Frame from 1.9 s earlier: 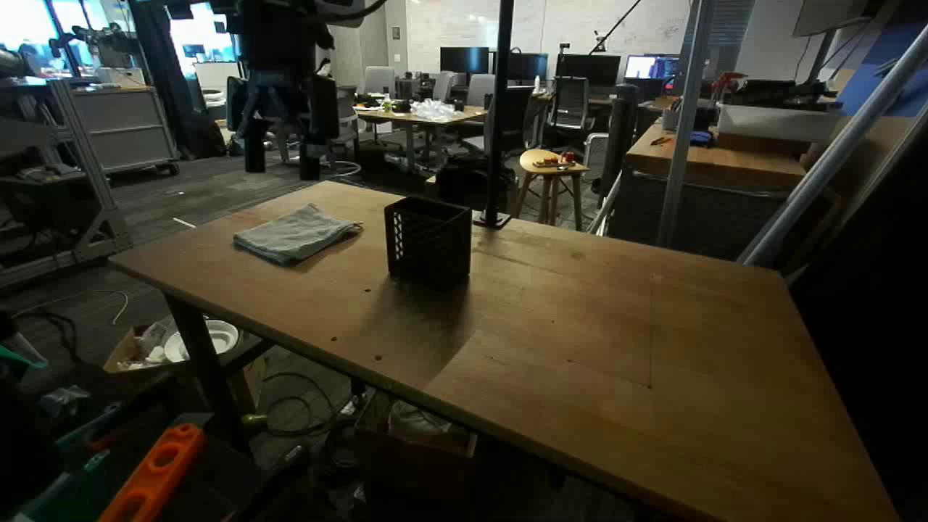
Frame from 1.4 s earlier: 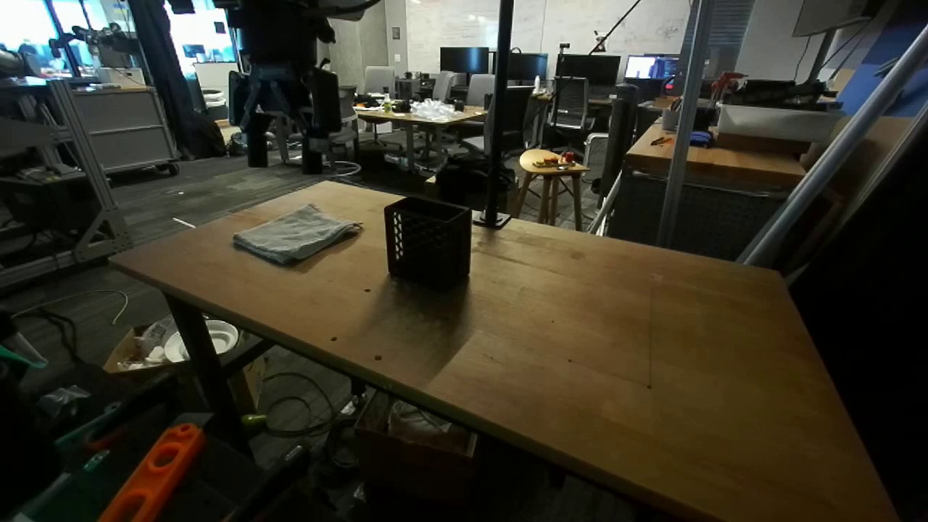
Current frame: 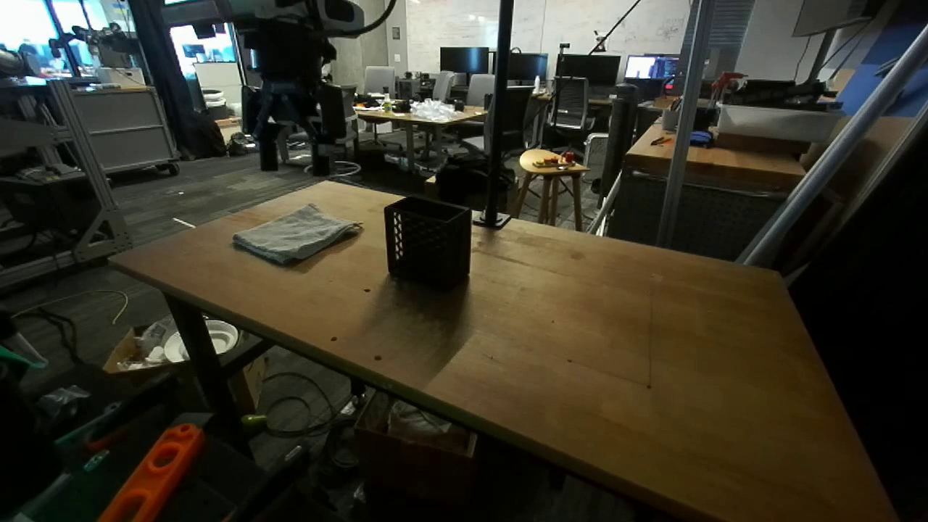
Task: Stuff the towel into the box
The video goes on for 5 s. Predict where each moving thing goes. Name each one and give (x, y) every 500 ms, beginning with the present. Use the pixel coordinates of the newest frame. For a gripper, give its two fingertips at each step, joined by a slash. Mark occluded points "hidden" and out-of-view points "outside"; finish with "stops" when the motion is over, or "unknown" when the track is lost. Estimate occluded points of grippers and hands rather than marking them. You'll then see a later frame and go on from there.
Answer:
light blue towel: (296, 235) (296, 235) (296, 235) (296, 235) (296, 235) (296, 235) (296, 235) (295, 236) (284, 238) (277, 240) (320, 233)
gripper: (321, 178)/(272, 174) (330, 160)/(289, 161) (338, 159)/(300, 162) (345, 174)/(310, 176) (343, 186)/(308, 187) (323, 202)/(289, 201) (316, 227)/(283, 222) (316, 242)/(285, 237) (296, 250)/(284, 248) (285, 252)/(281, 251) (324, 237)/(319, 237)

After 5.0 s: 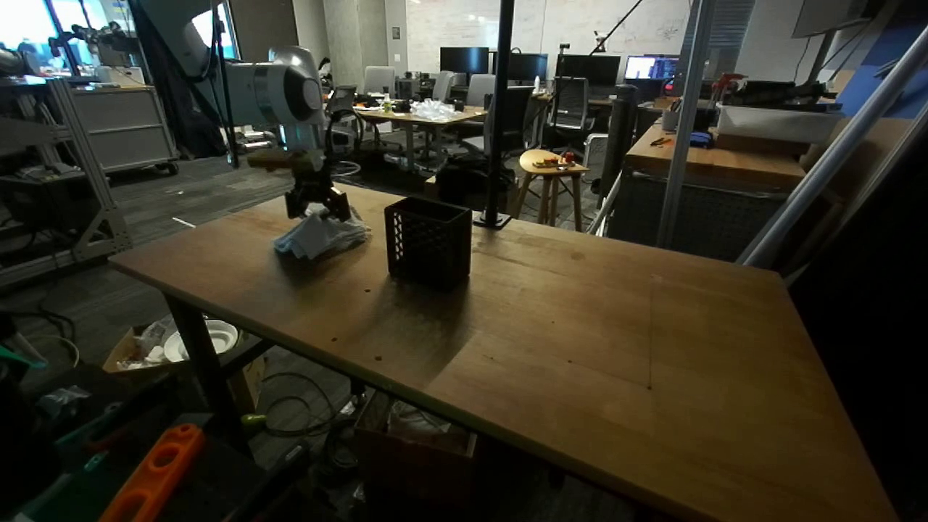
light blue towel: (320, 233) (360, 208) (392, 196) (424, 185) (429, 201) (432, 205) (434, 204) (424, 206) (416, 207) (403, 207) (403, 206)
black perforated box: (428, 242) (428, 242) (428, 242) (428, 242) (428, 242) (431, 240) (432, 236) (426, 238) (419, 238) (407, 238) (406, 238)
gripper: (324, 237)/(319, 237) (367, 213)/(363, 213) (402, 188)/(397, 188) (433, 189)/(428, 190) (438, 207)/(433, 207) (435, 222)/(430, 221) (432, 225)/(427, 223) (423, 229)/(418, 227) (424, 231)/(397, 223) (424, 226)/(383, 219) (422, 216)/(389, 213)

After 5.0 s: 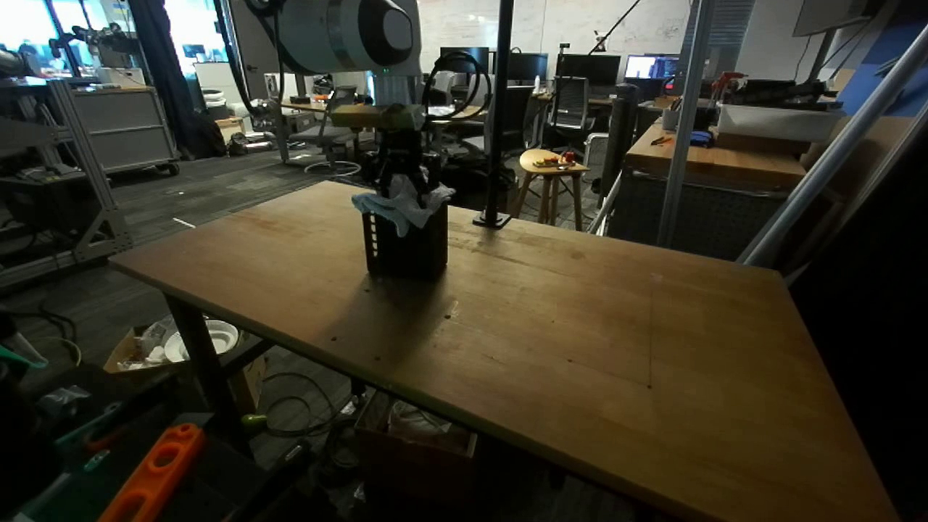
light blue towel: (403, 206) (404, 205) (405, 204) (405, 204) (405, 205) (402, 206) (392, 210) (384, 216) stops
black perforated box: (406, 238) (407, 238) (407, 238) (407, 238) (407, 238) (406, 238) (396, 237) (389, 235) stops
gripper: (422, 216)/(389, 213) (428, 200)/(393, 200) (430, 192)/(398, 193) (438, 178)/(406, 181) (424, 183)/(417, 184) (419, 199)/(412, 199) (398, 224)/(392, 223) (385, 244)/(380, 243) stops

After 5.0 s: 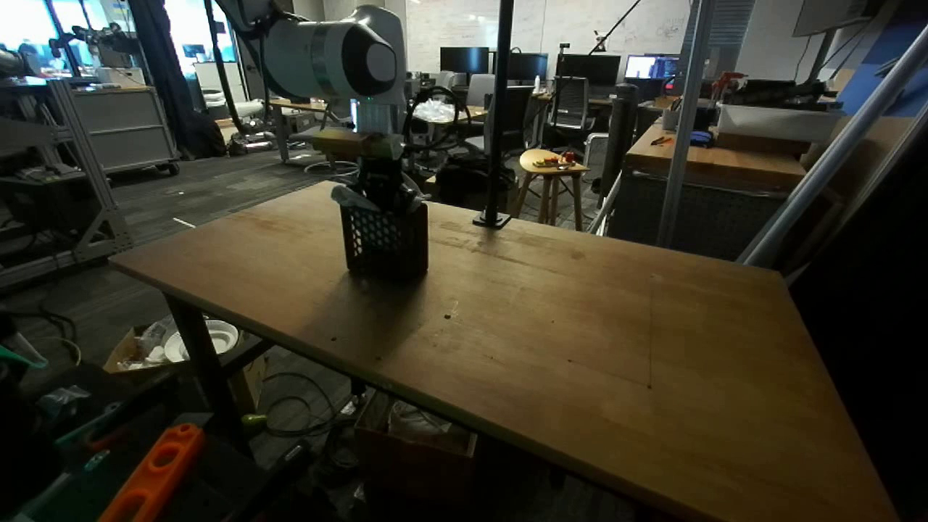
gripper: (385, 242)/(380, 241) (394, 219)/(388, 219) (408, 185)/(402, 186) (412, 158)/(406, 159) (406, 147)/(399, 148) (396, 157)/(389, 158) (404, 156)/(378, 160) (410, 152)/(381, 156) (411, 148)/(381, 152) (404, 157)/(372, 161) (388, 169)/(368, 171)

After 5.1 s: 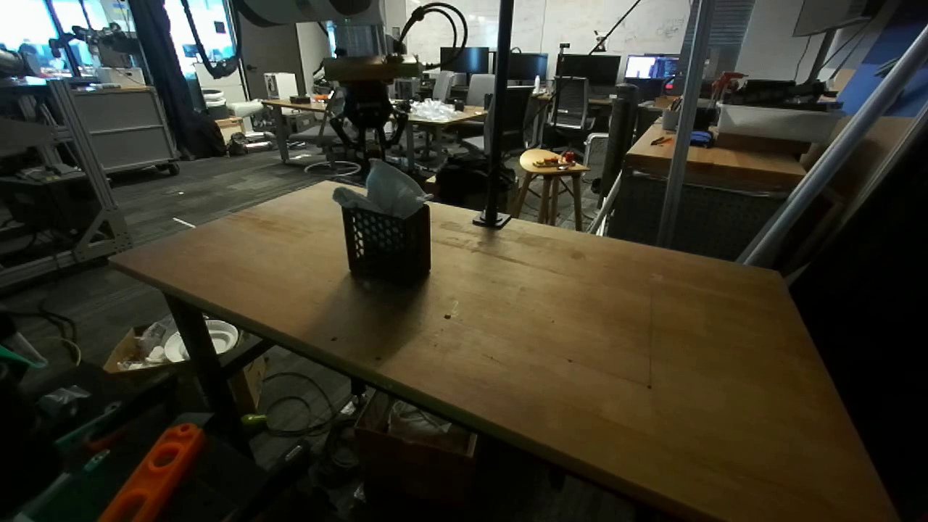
light blue towel: (384, 206) (384, 211) (383, 218) (381, 222) (379, 235) (375, 250) (371, 254) stops
black perforated box: (387, 239) (387, 239) (386, 241) (383, 241) (380, 242) (375, 244) (371, 244) (369, 243) (367, 236) (366, 238) (368, 245)
gripper: (386, 171)/(370, 173) (376, 186)/(370, 187) (370, 202)/(364, 202) (367, 211)/(360, 211) (366, 224)/(360, 223) (365, 248)/(359, 246) (358, 255)/(352, 252) (358, 254)/(349, 251) (362, 244)/(344, 241) (350, 236)/(346, 235) (352, 234)/(344, 233)

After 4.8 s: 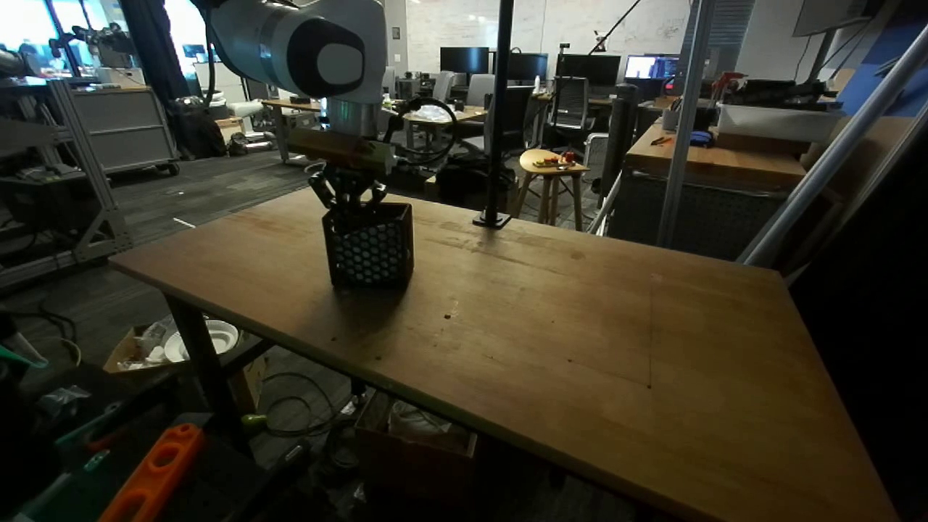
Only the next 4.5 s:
gripper: (350, 235)/(344, 234) (359, 230)/(353, 229) (362, 227)/(355, 226) (364, 241)/(357, 240) (374, 250)/(367, 249) (381, 254)/(374, 253) (380, 255)/(373, 254) (380, 255)/(373, 254) (380, 247)/(372, 246) (388, 215)/(381, 214)

